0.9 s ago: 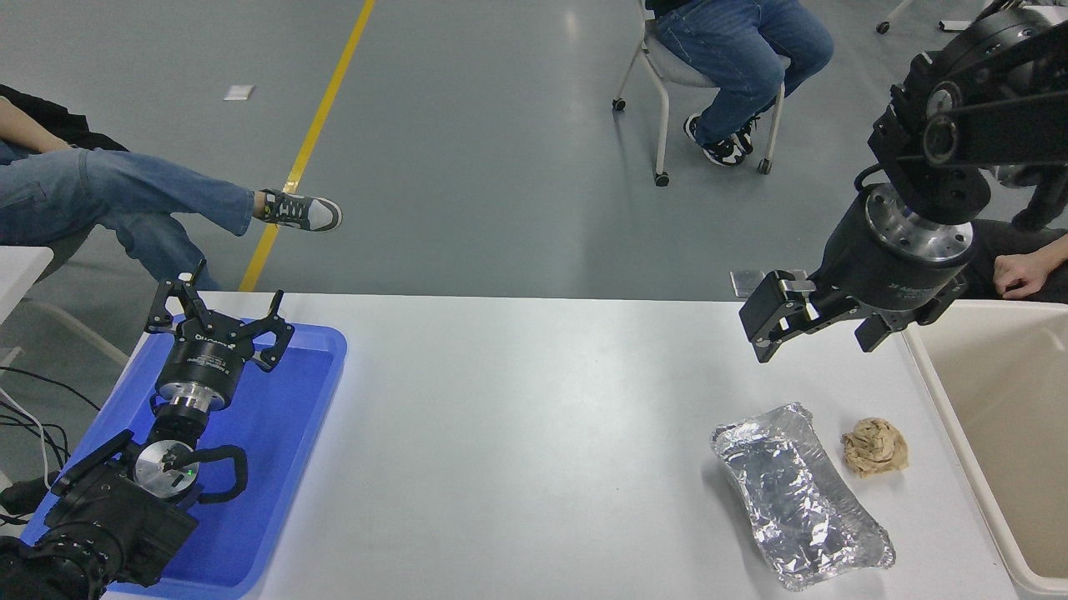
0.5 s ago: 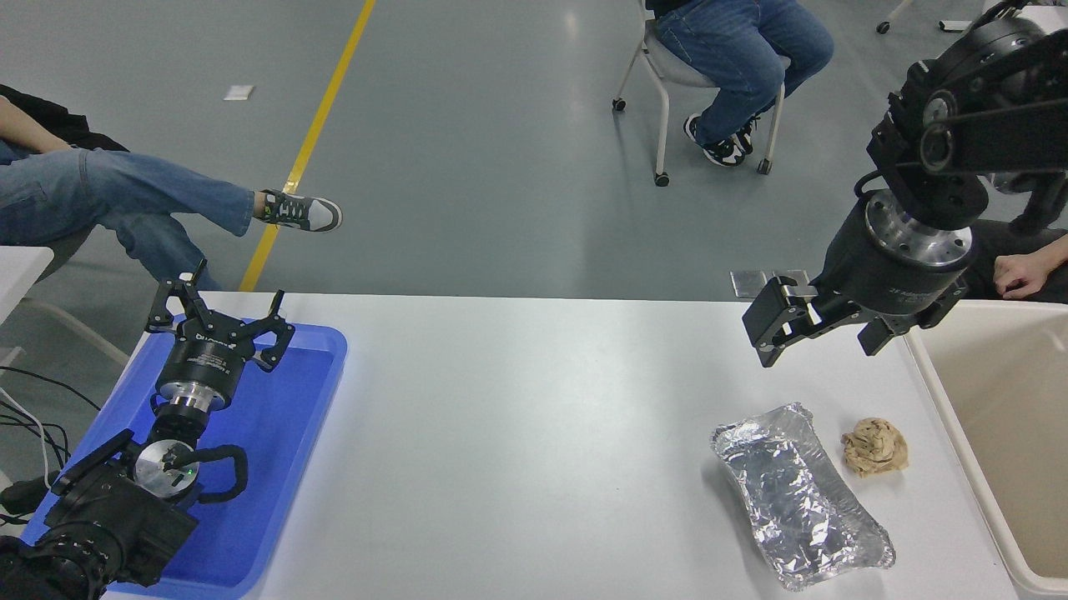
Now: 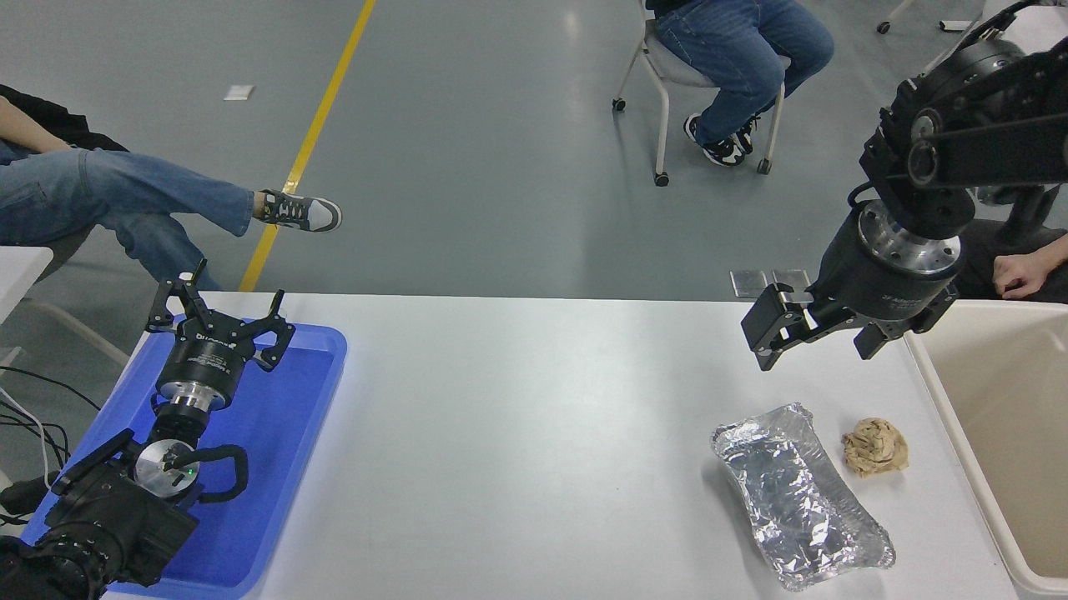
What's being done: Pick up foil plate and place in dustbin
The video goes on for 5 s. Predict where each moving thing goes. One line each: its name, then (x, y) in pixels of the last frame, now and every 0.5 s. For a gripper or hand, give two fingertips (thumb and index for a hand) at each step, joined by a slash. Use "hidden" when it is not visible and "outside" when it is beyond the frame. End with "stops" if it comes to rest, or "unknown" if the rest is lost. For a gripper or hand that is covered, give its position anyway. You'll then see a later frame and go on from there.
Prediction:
crinkled foil plate: (801, 495) (801, 495) (801, 495) (801, 495) (801, 495) (801, 495) (801, 495) (796, 495) (781, 472) (840, 388) (891, 333)
human hand: (1006, 295)/(998, 285) (1008, 295)/(998, 285) outside outside (1021, 257)/(1018, 248) (1020, 257)/(1017, 248) (1018, 255)/(1015, 247) (1018, 257)/(1015, 248) (1018, 257)/(1015, 248) outside outside
robot's right gripper: (771, 358)/(863, 348) (799, 360)/(890, 352) (837, 396)/(920, 387) (843, 440)/(917, 430) (821, 470)/(891, 462) (810, 484)/(878, 477) (812, 487)/(860, 481) (827, 486)/(827, 486) (824, 470)/(824, 470) (885, 381)/(885, 381) (949, 305)/(949, 305)

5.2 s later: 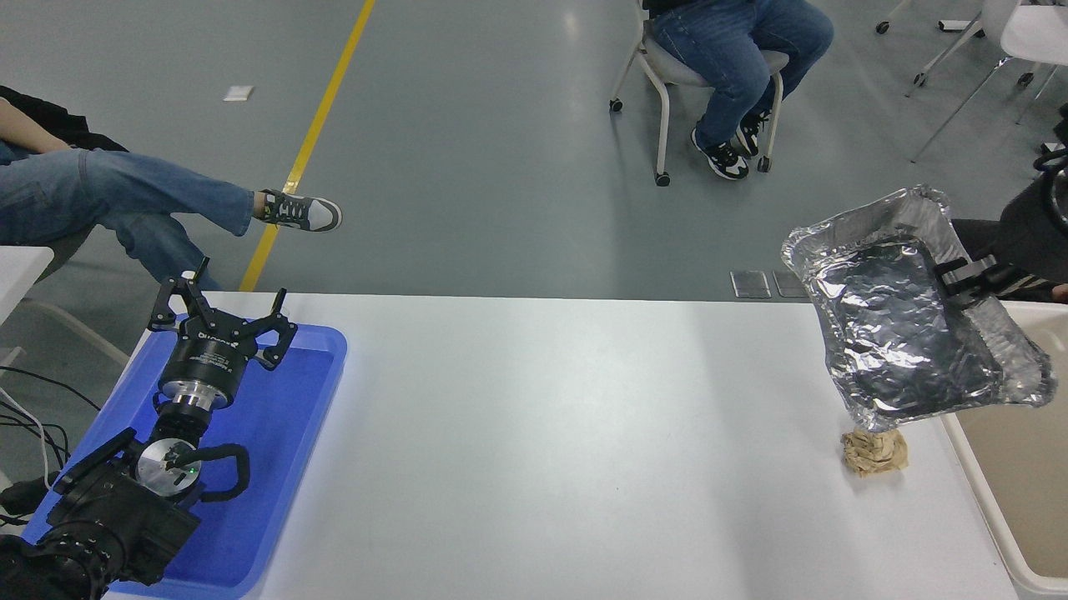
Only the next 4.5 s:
crinkled foil plate: (913, 310) (992, 310) (1060, 336) (1062, 374) (1040, 386) (1033, 392) hidden hidden hidden hidden
robot's right gripper: (968, 294)/(968, 294) (1065, 297)/(1065, 297) outside outside outside outside (1052, 355)/outside (944, 289)/(1021, 307) (857, 319)/(932, 324) (752, 346)/(827, 342)

